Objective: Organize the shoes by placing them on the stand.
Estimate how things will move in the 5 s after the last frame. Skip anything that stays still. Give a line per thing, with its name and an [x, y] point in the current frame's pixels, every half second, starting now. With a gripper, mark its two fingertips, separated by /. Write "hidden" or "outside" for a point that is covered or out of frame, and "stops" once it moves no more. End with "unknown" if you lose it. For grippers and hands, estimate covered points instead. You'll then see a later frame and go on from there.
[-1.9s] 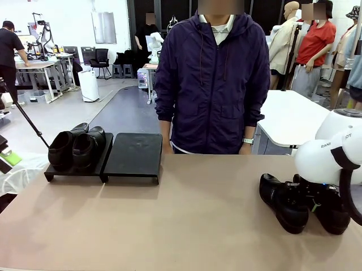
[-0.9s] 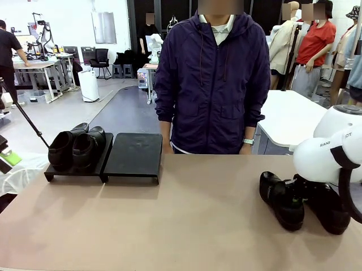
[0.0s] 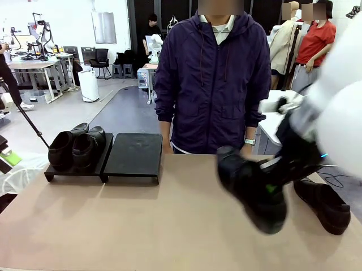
black leather shoe: [253, 189] [202, 221] [170, 221] stops
robot's left gripper: [17, 163]/[9, 170] [17, 163]/[9, 170] [17, 163]/[9, 170] [17, 163]/[9, 170] [17, 163]/[9, 170] [17, 163]/[9, 170] [17, 163]/[9, 170] [17, 163]/[9, 170] [17, 163]/[9, 170] [17, 163]/[9, 170] [36, 158]/[23, 168]
robot's right gripper: [279, 187]/[278, 188] [217, 225]/[215, 225] [183, 225]/[181, 225] [180, 225]/[178, 225] [180, 227]/[179, 227] [187, 225]/[174, 223] [216, 188]/[188, 183] [356, 163]/[332, 159] outside/[347, 164] outside/[352, 161] outside/[352, 161]

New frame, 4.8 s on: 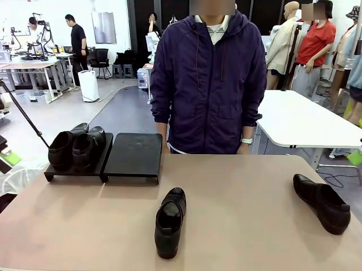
black leather shoe: [170, 223] [170, 223] [170, 223] [170, 223] [170, 223] [170, 223] [170, 223] [170, 223] [172, 227] [167, 223] [158, 215]
robot's left gripper: [17, 163]/[9, 170] [127, 162]/[103, 172] [196, 199]/[169, 204] [197, 200]/[169, 203] [203, 212]/[175, 211] [200, 221]/[172, 220] [196, 222]/[176, 221] [184, 226]/[179, 226] [181, 226]/[180, 226] [183, 218]/[181, 218] [144, 189]/[142, 189]

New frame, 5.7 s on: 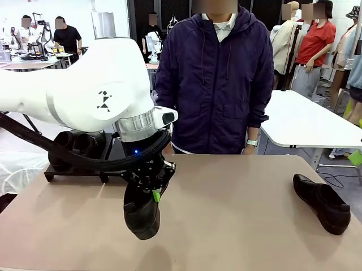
black leather shoe: [145, 204] [116, 164] [101, 142] [108, 145] [115, 149] [119, 149] stops
robot's left gripper: [158, 197]/[157, 197] [119, 158]/[117, 158] [113, 140]/[112, 140] [120, 144]/[119, 144] [122, 151]/[122, 150] [126, 150]/[119, 149] [135, 134]/[117, 133] [148, 149]/[125, 152] [61, 185]/[45, 194] [49, 183]/[36, 191] [51, 184]/[39, 192]

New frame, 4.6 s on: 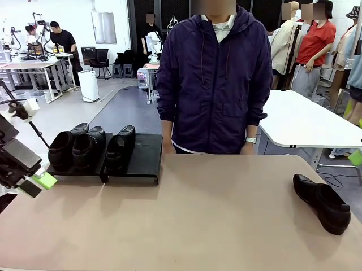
robot's right gripper: outside/[353, 161] outside/[353, 161] [359, 163]/[334, 169] [343, 156]/[319, 168] [340, 169]/[318, 179] [332, 180]/[310, 185] [332, 188]/[310, 191] [332, 192]/[310, 195] [333, 198]/[311, 200] [332, 206]/[311, 208] [324, 205]/[314, 207]

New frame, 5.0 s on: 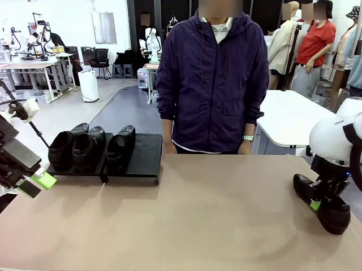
black leather shoe: [323, 204] [321, 200] [316, 182] [280, 164] [229, 190] [203, 207] [190, 212] [189, 214] [188, 215] stops
robot's right gripper: [324, 205]/[314, 207] [322, 207]/[321, 207] [326, 183]/[325, 183] [278, 163]/[277, 163] [223, 191]/[222, 191] [195, 210]/[194, 210] [182, 210]/[181, 209] [178, 215]/[177, 215] [178, 216]/[177, 216] [179, 215]/[176, 215] [187, 196]/[169, 193]

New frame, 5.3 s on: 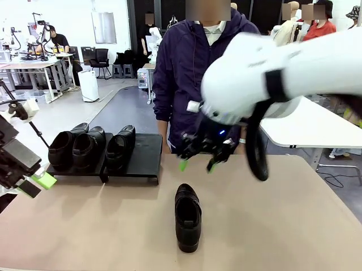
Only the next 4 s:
robot's left gripper: [51, 185]/[38, 193] [51, 184]/[38, 192] [51, 185]/[38, 192] [51, 185]/[38, 192] [54, 183]/[40, 191] [162, 174]/[134, 186] [196, 183]/[169, 190] [193, 191]/[166, 196] [188, 203]/[164, 205]
robot's right gripper: [214, 168]/[187, 165] [314, 149]/[289, 144] [352, 166]/[329, 160] [351, 161]/[327, 155] stops

